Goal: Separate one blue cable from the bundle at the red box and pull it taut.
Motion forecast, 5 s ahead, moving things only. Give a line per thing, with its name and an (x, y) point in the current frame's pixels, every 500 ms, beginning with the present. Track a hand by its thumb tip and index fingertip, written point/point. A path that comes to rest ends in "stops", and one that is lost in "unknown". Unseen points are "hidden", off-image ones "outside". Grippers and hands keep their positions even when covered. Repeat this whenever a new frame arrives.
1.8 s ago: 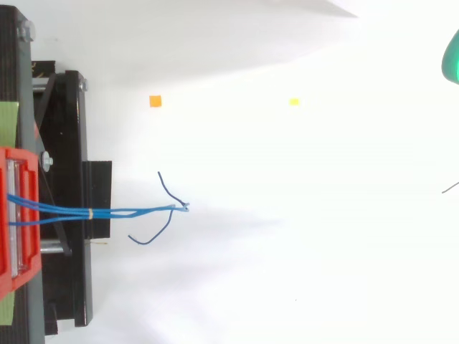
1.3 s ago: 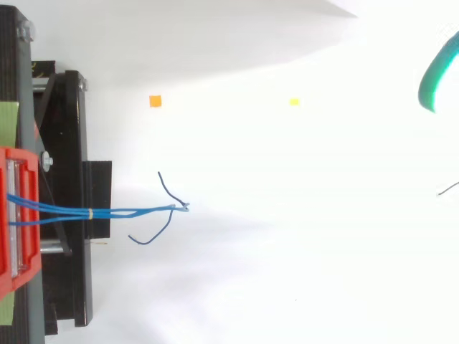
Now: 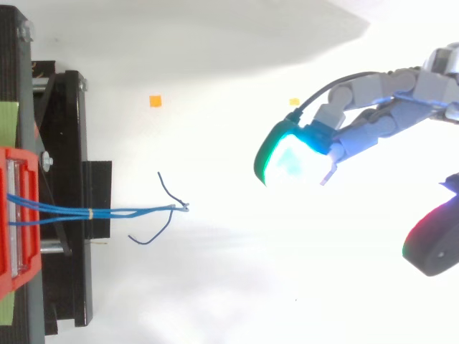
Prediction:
robot hand with glowing fingertips: (400, 249)/(280, 189) (304, 242)/(214, 183) (252, 230)/(179, 179) (209, 222)/(153, 179) (178, 231)/(127, 183) (168, 242)/(108, 188) (157, 241)/(99, 193) (148, 252)/(89, 209) (147, 257)/(88, 217) (145, 263)/(88, 226) (143, 269)/(87, 234)

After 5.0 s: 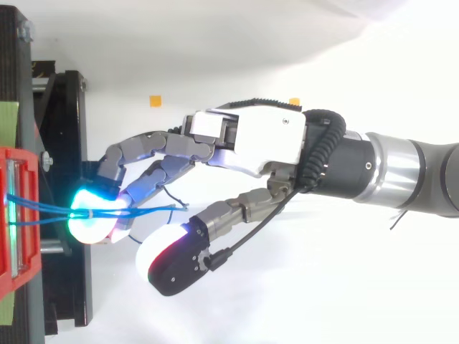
blue cable: (111, 214) (111, 214) (111, 214) (111, 214) (111, 214) (111, 214) (111, 214) (111, 214) (110, 224) (110, 233) (110, 225)
blue cable: (113, 211) (113, 211) (113, 211) (113, 211) (113, 211) (113, 211) (113, 211) (113, 211) (113, 223) (112, 231) (113, 224)
blue cable: (110, 216) (110, 216) (110, 216) (110, 216) (110, 216) (110, 216) (110, 216) (110, 216) (109, 227) (108, 236) (109, 228)
robot hand with glowing fingertips: (143, 269)/(87, 234) (141, 267)/(87, 236) (139, 266)/(87, 237) (136, 264)/(87, 238) (132, 260)/(86, 236) (128, 255)/(85, 233) (125, 241)/(90, 225) (124, 237)/(90, 227) (124, 256)/(85, 241) (123, 265)/(85, 249) (125, 257)/(90, 243)

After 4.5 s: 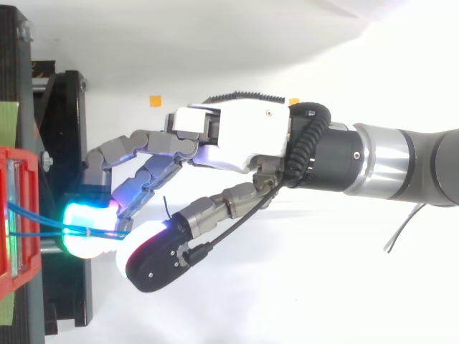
blue cable: (110, 233) (110, 225) (110, 224) (110, 224) (110, 223) (110, 223) (112, 224) (112, 227) (111, 231) (112, 236) (114, 241)
blue cable: (112, 231) (113, 224) (113, 223) (113, 222) (113, 222) (113, 221) (114, 223) (114, 227) (114, 231) (114, 236) (116, 241)
blue cable: (108, 236) (109, 228) (109, 227) (109, 226) (109, 225) (109, 225) (110, 226) (110, 230) (110, 235) (111, 240) (114, 246)
robot hand with glowing fingertips: (123, 265)/(85, 249) (125, 257)/(90, 243) (121, 262)/(86, 248) (118, 266)/(83, 253) (118, 255)/(83, 244) (117, 251)/(83, 240) (112, 248)/(79, 241) (110, 248)/(82, 246) (110, 250)/(87, 251) (113, 256)/(92, 256) (125, 269)/(99, 261)

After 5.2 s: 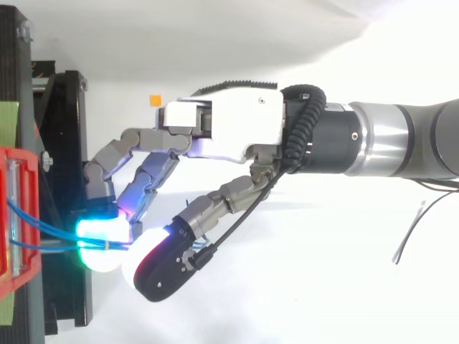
blue cable: (115, 244) (116, 235) (118, 230) (120, 226) (123, 222) (125, 221) (127, 221) stops
blue cable: (117, 243) (118, 235) (120, 230) (122, 226) (125, 222) (127, 220) (130, 220) stops
blue cable: (115, 248) (117, 240) (118, 236) (121, 231) (124, 227) (127, 226) (129, 226) (130, 224) stops
robot hand with glowing fingertips: (129, 274)/(102, 263) (132, 263)/(109, 255) (141, 263)/(118, 250) (143, 252)/(124, 246) (147, 248)/(131, 243) (152, 253)/(135, 242) (151, 251)/(137, 241) (144, 245)/(139, 238) (153, 254)/(143, 237) (170, 264)/(150, 236) (168, 262)/(151, 234)

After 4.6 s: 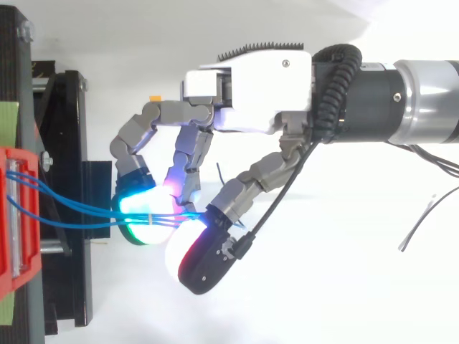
blue cable: (129, 218) (130, 219) (131, 220) (131, 222) (131, 225) (131, 226) (132, 227) (133, 229) (132, 227) (132, 230) (131, 233)
blue cable: (131, 218) (132, 219) (133, 220) (133, 222) (133, 226) (133, 230) (134, 231) (134, 233) (133, 234) (131, 243) (130, 255)
blue cable: (131, 223) (134, 226) (136, 229) (139, 231) (137, 232) (138, 233) (142, 237) (134, 259) (110, 305) (109, 310) (112, 306)
robot hand with glowing fingertips: (173, 267)/(151, 236) (167, 260)/(150, 234) (161, 254)/(149, 232) (156, 249)/(149, 230) (157, 250)/(145, 234) (157, 252)/(143, 237) (159, 258)/(144, 237) (167, 264)/(148, 238) (183, 270)/(154, 237) (172, 266)/(150, 241) (155, 259)/(144, 244)

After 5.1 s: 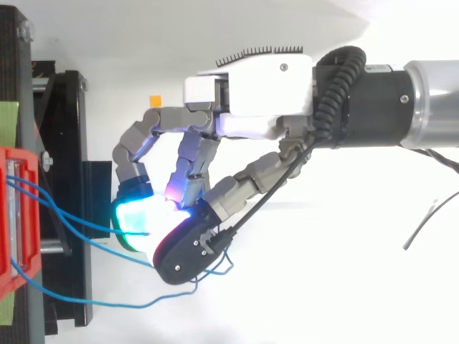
blue cable: (131, 233) (132, 233) (133, 235) (133, 236) (132, 233) (132, 223) (132, 216) (132, 209) (132, 204) (132, 205) (132, 211)
blue cable: (131, 257) (132, 254) (136, 253) (135, 252) (134, 263) (133, 262) (131, 252) (132, 246) (132, 239) stops
blue cable: (111, 305) (111, 294) (111, 293) (111, 293) (111, 290) (112, 280) (113, 275) stops
robot hand with glowing fingertips: (153, 257)/(143, 244) (153, 253)/(146, 243) (164, 253)/(157, 245) (176, 270)/(158, 247) (166, 261)/(152, 247) (150, 242)/(144, 246) (151, 242)/(145, 245) (143, 224)/(143, 236) (135, 208)/(141, 228) (130, 204)/(141, 227) (137, 220)/(142, 233)

